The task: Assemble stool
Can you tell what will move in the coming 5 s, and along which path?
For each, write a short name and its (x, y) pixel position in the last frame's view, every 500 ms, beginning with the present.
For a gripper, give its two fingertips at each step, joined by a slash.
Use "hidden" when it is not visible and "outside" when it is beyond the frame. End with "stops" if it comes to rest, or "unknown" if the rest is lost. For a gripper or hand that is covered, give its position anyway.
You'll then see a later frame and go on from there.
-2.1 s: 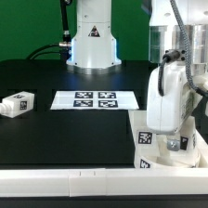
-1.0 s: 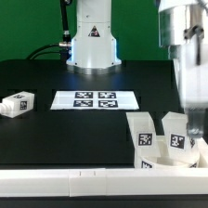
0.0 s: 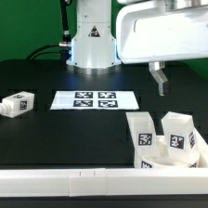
white tagged stool leg: (144, 137) (144, 137) (144, 137) (144, 137) (144, 137) (144, 137) (136, 133) (142, 130) (143, 130) (143, 132) (143, 133)
white tagged stool leg: (180, 138) (180, 138) (180, 138) (180, 138) (180, 138) (180, 138) (178, 139) (177, 142) (182, 142) (189, 143) (191, 142)
round white stool seat: (167, 157) (167, 157) (167, 157) (167, 157) (167, 157) (167, 157) (161, 157) (167, 156) (167, 156) (166, 156) (165, 156)
gripper: (172, 94)/outside (167, 97)/outside (178, 104)/outside (175, 123)/(203, 114) (173, 132)/(197, 122) (169, 134)/(190, 127) (168, 131)/(189, 132) (168, 133)/(191, 139) (177, 131)/(192, 141) (188, 132)/(193, 142) (198, 132)/(197, 140)

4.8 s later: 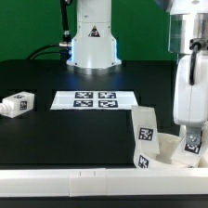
white tagged stool leg: (145, 132) (141, 135) (140, 135) (140, 135) (140, 135) (140, 135) (140, 134) (139, 133) (139, 128) (141, 124) (147, 122)
white tagged stool leg: (192, 143) (189, 141) (188, 141) (188, 141) (188, 141) (188, 141) (188, 141) (187, 141) (183, 140) (176, 139) (172, 143)
round white stool seat: (166, 155) (164, 156) (164, 156) (164, 156) (164, 156) (164, 156) (163, 156) (162, 156) (161, 154) (161, 153) (164, 153)
gripper: (197, 133)/(195, 140) (192, 127)/(199, 140) (182, 113)/outside (172, 106)/outside (173, 108)/outside (177, 112)/(201, 105) (195, 131)/(198, 120) (190, 138)/(190, 130) (185, 136)/(191, 131) (165, 133)/(184, 133) (160, 137)/(184, 141)

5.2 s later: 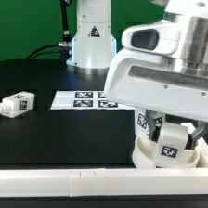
white tagged stool leg: (150, 122) (158, 122) (164, 124) (171, 126) stops
white tagged stool leg: (171, 146) (158, 144) (151, 141) (144, 137) stops
gripper: (158, 141)/(183, 146) (151, 138)/(173, 147) (141, 133)/(152, 141) (141, 130)/(144, 139) (141, 130)/(143, 138) (140, 127)/(143, 142) (151, 122)/(152, 134) (149, 126)/(151, 139) (125, 95)/(131, 103) (118, 97)/(137, 106) (83, 79)/(112, 84)

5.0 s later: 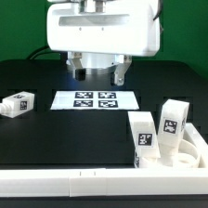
white tagged stool leg: (17, 104) (17, 104) (17, 104) (17, 104) (17, 104) (17, 104) (17, 104) (14, 104) (28, 102) (46, 102) (71, 107)
gripper: (83, 79)/(112, 84) (70, 81)/(101, 85) (49, 84)/(75, 88) (36, 86)/(59, 90) (33, 86)/(54, 91) (10, 92)/(30, 97) (2, 97)/(23, 105) (7, 99)/(18, 103) (34, 96)/(44, 100) (34, 96)/(47, 98) (68, 102)/(76, 106)

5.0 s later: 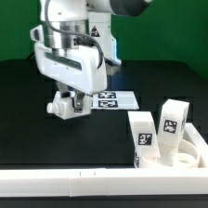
white tagged stool leg: (71, 107) (79, 112) (88, 112) stops
gripper: (68, 102)/(76, 106) (78, 105)/(80, 111) (92, 106)/(82, 112) (92, 107)/(78, 111) (92, 108)/(79, 112) (96, 97)/(80, 109) (88, 93)/(86, 108) (83, 93)/(103, 105) (80, 95)/(111, 102) (77, 98)/(110, 99) (79, 103)/(106, 98)

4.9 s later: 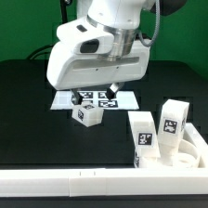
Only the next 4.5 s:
white tagged stool leg: (172, 126) (172, 126) (172, 126) (172, 126) (171, 126) (168, 126) (164, 126) stops
round white stool seat: (167, 157) (167, 157) (167, 157) (167, 157) (167, 157) (165, 157) (163, 157) stops
white tagged stool leg: (87, 113) (87, 113) (87, 113) (87, 113) (87, 113) (86, 113) (84, 114) (80, 114) (84, 99) (83, 94)
gripper: (80, 103)/(107, 98) (77, 103)/(105, 101) (77, 101)/(105, 100) (75, 103)/(103, 101) (75, 109)/(102, 105) (64, 112)/(93, 108) (66, 108)/(95, 109) (71, 108)/(87, 109) (72, 94)/(88, 95) (74, 88)/(90, 89)

